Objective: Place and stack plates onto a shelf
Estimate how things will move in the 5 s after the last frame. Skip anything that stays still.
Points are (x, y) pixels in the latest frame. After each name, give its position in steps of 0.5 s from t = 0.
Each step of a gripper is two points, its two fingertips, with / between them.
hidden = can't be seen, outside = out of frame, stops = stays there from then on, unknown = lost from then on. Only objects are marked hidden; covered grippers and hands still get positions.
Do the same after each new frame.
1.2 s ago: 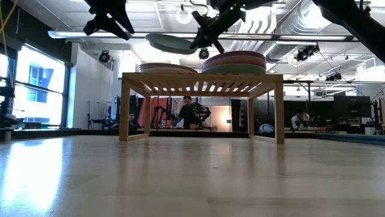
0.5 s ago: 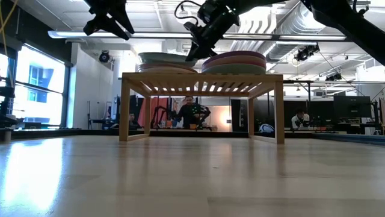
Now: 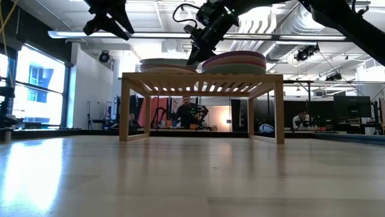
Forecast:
robot's left gripper: (129, 39)/(133, 34) (128, 40)/(133, 35) (124, 43)/(128, 38) (124, 42)/(129, 37) (122, 26)/(124, 19) (104, 3)/outside outside (95, 48)/(88, 41) (90, 69)/(82, 63) (89, 76)/(83, 69) (90, 76)/(84, 71)
robot's right gripper: (187, 65)/(187, 65) (185, 64)/(188, 67) (184, 61)/(187, 65) (172, 44)/(175, 49) outside outside outside outside outside outside outside

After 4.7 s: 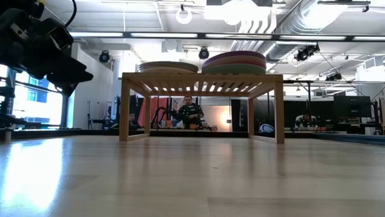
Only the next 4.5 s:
robot's right gripper: outside outside outside/(308, 5) (305, 25)/(300, 32) (313, 34)/(307, 41) (315, 50)/(309, 56) (311, 57)/(306, 63) stops

